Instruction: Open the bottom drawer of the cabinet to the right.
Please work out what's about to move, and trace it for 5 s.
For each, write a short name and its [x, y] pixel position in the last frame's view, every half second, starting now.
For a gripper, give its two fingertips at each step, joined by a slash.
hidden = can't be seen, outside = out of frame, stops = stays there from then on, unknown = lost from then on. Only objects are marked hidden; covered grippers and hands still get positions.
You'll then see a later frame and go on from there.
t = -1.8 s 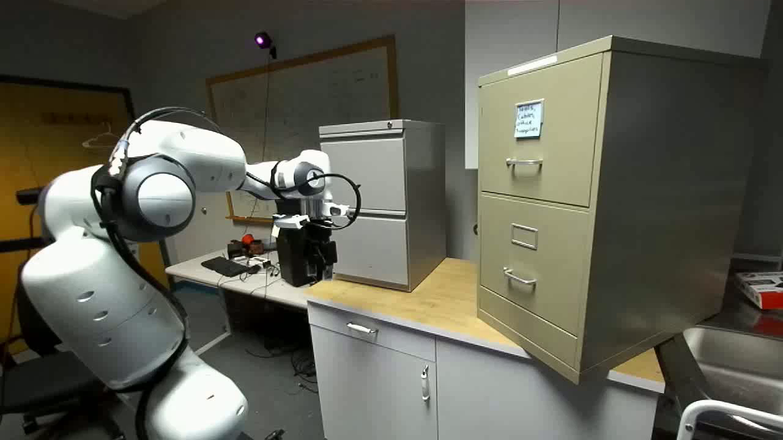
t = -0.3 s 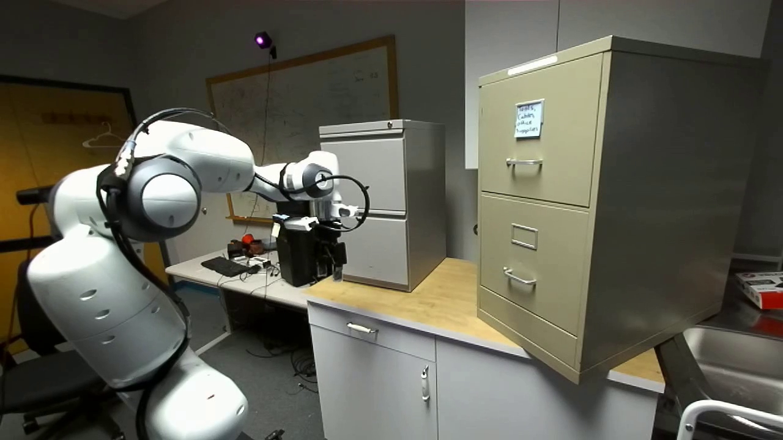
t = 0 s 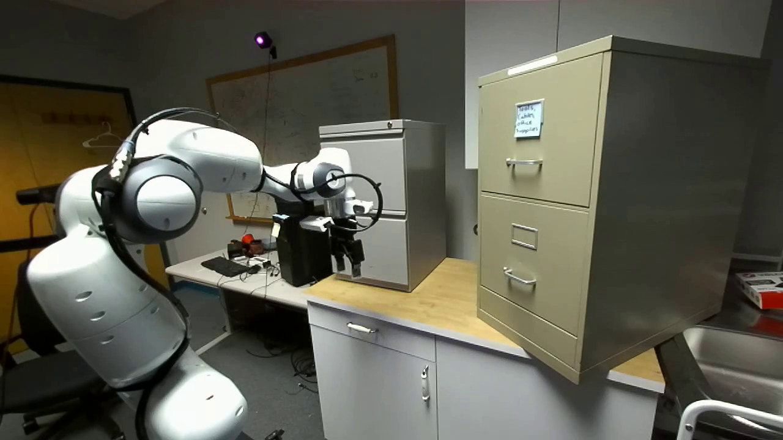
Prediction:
gripper: [356, 275]/[342, 269] [394, 274]/[379, 264] [421, 290]/[408, 269] [439, 296]/[431, 268] [456, 293]/[450, 262] [481, 284]/[477, 253] [492, 285]/[489, 254] [487, 295]/[484, 265] [497, 319]/[497, 287] [515, 302]/[514, 269] [526, 286]/[522, 255]

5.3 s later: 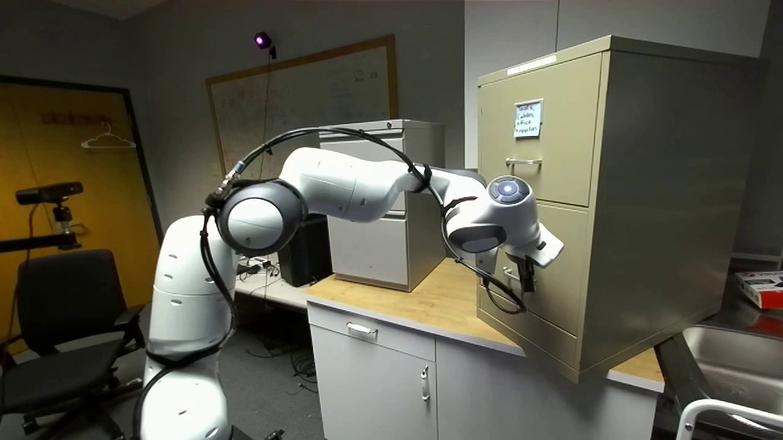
beige filing cabinet drawer: [532, 260] [532, 260] [532, 260] [532, 260] [532, 260] [531, 261] [526, 265] [515, 272] [503, 279] [493, 284] [489, 287]
gripper: [529, 287]/[525, 257] [527, 294]/[523, 265] [516, 302]/[513, 275] [515, 305]/[514, 280] [515, 290]/[516, 280] [514, 286]/[515, 281] [503, 288]/[504, 284] [483, 293]/[484, 290] [458, 301]/[459, 297] [438, 308]/[440, 303] [433, 311]/[435, 305]

